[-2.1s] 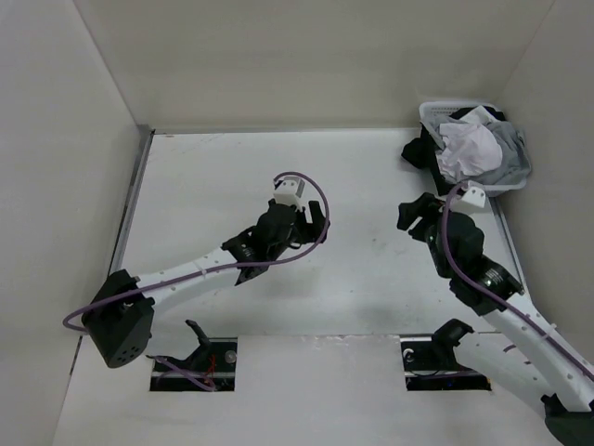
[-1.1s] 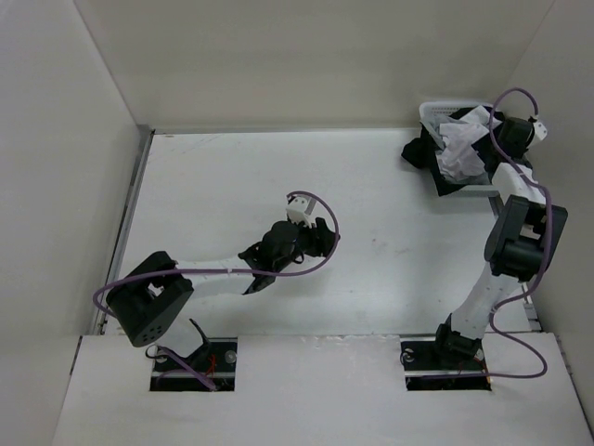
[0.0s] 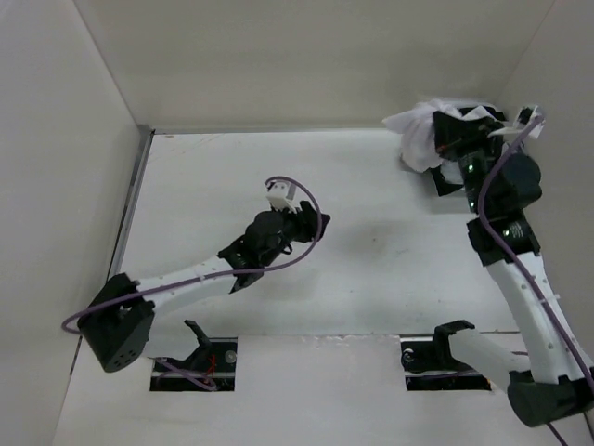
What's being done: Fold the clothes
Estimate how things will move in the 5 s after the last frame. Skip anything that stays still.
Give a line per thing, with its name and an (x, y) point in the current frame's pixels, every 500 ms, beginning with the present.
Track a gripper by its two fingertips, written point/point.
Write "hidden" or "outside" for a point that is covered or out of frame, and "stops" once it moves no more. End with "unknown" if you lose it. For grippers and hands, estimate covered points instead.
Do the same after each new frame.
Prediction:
white tank top: (425, 138) (315, 240) (315, 240) (315, 240) (315, 240) (314, 239) (322, 234) (335, 236) (315, 249) (303, 251) (303, 251)
robot's left gripper: (311, 213)/(328, 215) (259, 218)/(275, 214) (269, 262)/(281, 261) (287, 282)/(298, 284) (286, 283)/(295, 283) (288, 279)/(293, 279) (276, 254)/(278, 254) (244, 199)/(246, 198) (250, 230)/(252, 229) (244, 222)/(254, 218) (239, 262)/(249, 257)
robot's right gripper: (437, 111)/(437, 111) (365, 251)/(370, 252) (334, 275)/(343, 275) (332, 274)/(342, 275) (345, 242)/(355, 246) (354, 239)/(361, 242) (364, 210)/(364, 210) (403, 194)/(403, 194) (351, 221)/(351, 221) (346, 231)/(355, 232) (334, 266)/(347, 267)

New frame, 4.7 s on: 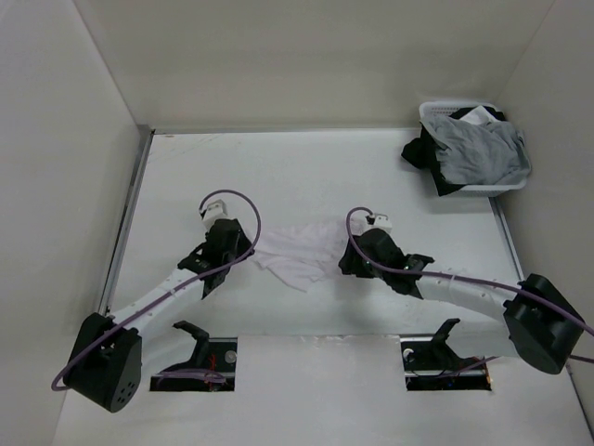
white tank top: (303, 251) (303, 251) (303, 251) (303, 251) (302, 251) (301, 253) (302, 250) (311, 232) (304, 226) (286, 230) (276, 233)
robot's left gripper: (239, 246)/(250, 242) (245, 264)/(255, 259) (260, 265)/(269, 261) (262, 265)/(264, 263) (258, 253)/(260, 252) (256, 247)/(258, 246) (256, 239)/(258, 238) (229, 181)/(232, 181) (206, 170)/(209, 170) (250, 180)/(254, 179) (228, 170)/(239, 164)
robot's right gripper: (340, 263)/(355, 264) (337, 268)/(344, 269) (340, 243)/(340, 243) (340, 244)/(341, 244) (347, 238)/(347, 238) (335, 260)/(352, 261) (338, 255)/(338, 255) (412, 190)/(412, 190) (417, 157)/(417, 157) (362, 101)/(362, 101) (351, 149)/(351, 149)

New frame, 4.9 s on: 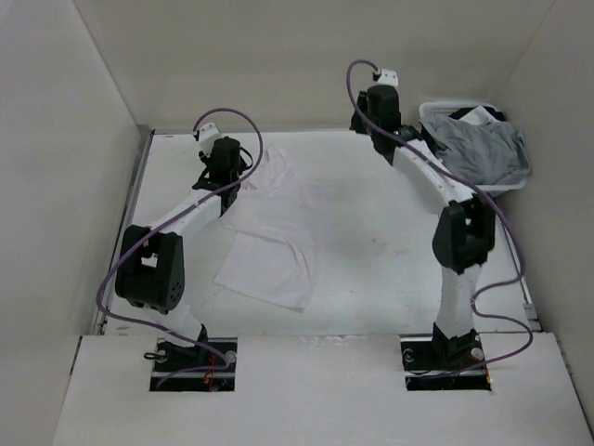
white tank top: (276, 233) (276, 233) (276, 233) (277, 232) (282, 228) (282, 228) (290, 227) (294, 224) (296, 231) (296, 238) (291, 236)
robot's left gripper: (227, 163)/(237, 157) (216, 236)/(225, 230) (212, 276)/(221, 269) (212, 279)/(219, 274) (233, 282)/(241, 277) (238, 285)/(242, 283) (239, 254)/(241, 253) (212, 232)/(214, 231) (216, 223)/(217, 222) (213, 228)/(214, 226) (207, 235)/(209, 234)
robot's right gripper: (352, 117)/(359, 118) (328, 256)/(339, 255) (320, 256)/(327, 256) (325, 245)/(325, 245) (338, 229)/(338, 229) (338, 231)/(338, 231) (346, 229)/(346, 229) (310, 180)/(310, 180) (323, 222)/(323, 222) (331, 233)/(331, 233) (292, 192)/(301, 193)

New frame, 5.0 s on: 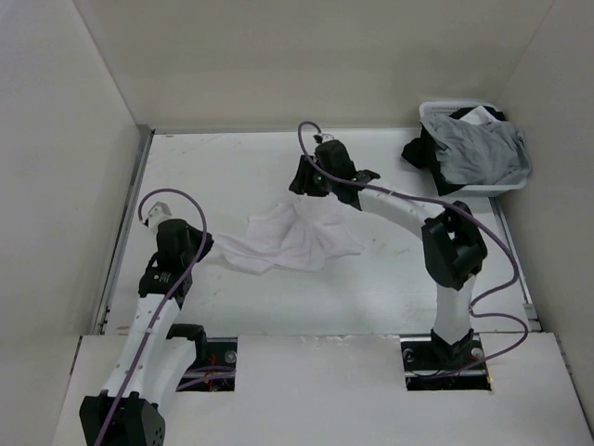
white tank top: (291, 236) (291, 236) (291, 236) (291, 236) (308, 201) (279, 204) (282, 177) (280, 201) (278, 225) (277, 233) (277, 221)
robot's left gripper: (207, 235)/(209, 234) (213, 238)/(214, 236) (216, 237)/(217, 235) (218, 234)/(219, 233) (180, 158)/(181, 157) (149, 118)/(151, 117) (185, 92)/(187, 91) (164, 67)/(166, 65) (192, 222)/(194, 221) (200, 257)/(201, 255) (194, 203)/(196, 201)
robot's right gripper: (291, 189)/(302, 190) (326, 271)/(335, 271) (319, 267)/(323, 267) (324, 260)/(324, 260) (416, 185)/(416, 185) (415, 123)/(415, 123) (362, 78)/(362, 78) (381, 70)/(381, 70) (350, 251)/(350, 251) (346, 306)/(346, 306) (343, 196)/(343, 196)

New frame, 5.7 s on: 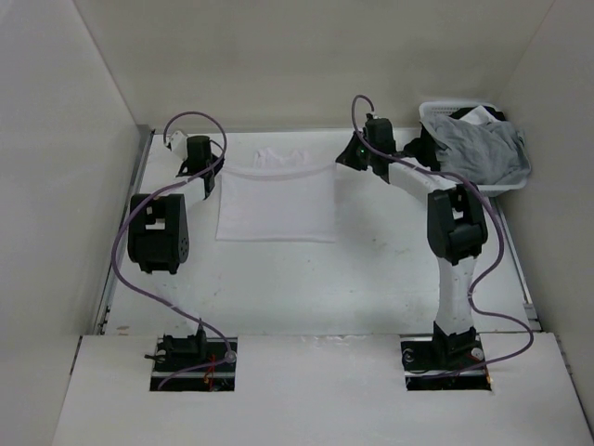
white tank top: (278, 201) (278, 201) (278, 201) (278, 201) (278, 201) (278, 201) (279, 212) (273, 267) (255, 295) (252, 288) (252, 287)
robot's left gripper: (214, 162)/(216, 159) (217, 195)/(223, 189) (210, 245)/(216, 237) (216, 240)/(219, 235) (215, 237)/(217, 235) (216, 236)/(217, 234) (211, 225)/(213, 224) (184, 213)/(185, 212) (206, 226)/(208, 225) (220, 211)/(221, 209) (218, 208)/(219, 206)
robot's right gripper: (338, 160)/(338, 161) (345, 193)/(345, 193) (342, 239)/(350, 241) (336, 239)/(345, 242) (333, 237)/(341, 241) (333, 239)/(333, 239) (340, 238)/(340, 238) (373, 250)/(373, 250) (373, 235)/(373, 235) (323, 253)/(331, 253) (319, 268)/(327, 269)

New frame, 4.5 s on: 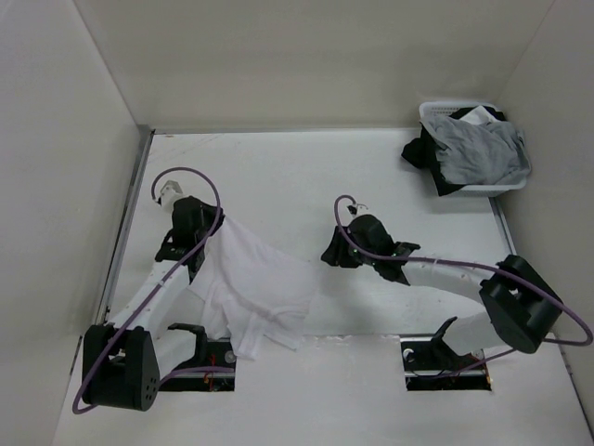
white tank top: (252, 287) (252, 287) (260, 280) (278, 262) (298, 239) (298, 250) (302, 258) (305, 259) (308, 260) (311, 261) (317, 263)
robot's left gripper: (219, 209)/(220, 208) (218, 208)/(219, 207) (218, 208)/(219, 207) (228, 211)/(229, 209) (233, 198)/(234, 196) (232, 219)/(233, 218) (235, 251)/(236, 250) (234, 276)/(238, 273) (271, 264)/(276, 261) (300, 271)/(305, 270) (291, 259)/(297, 257)
robot's right gripper: (322, 256)/(331, 257) (318, 267)/(326, 268) (322, 267)/(322, 267) (342, 215)/(342, 215) (352, 189)/(352, 189) (362, 220)/(362, 220) (373, 246)/(373, 246) (371, 263)/(376, 266) (365, 253)/(376, 259) (360, 256)/(362, 257) (366, 250)/(366, 250)

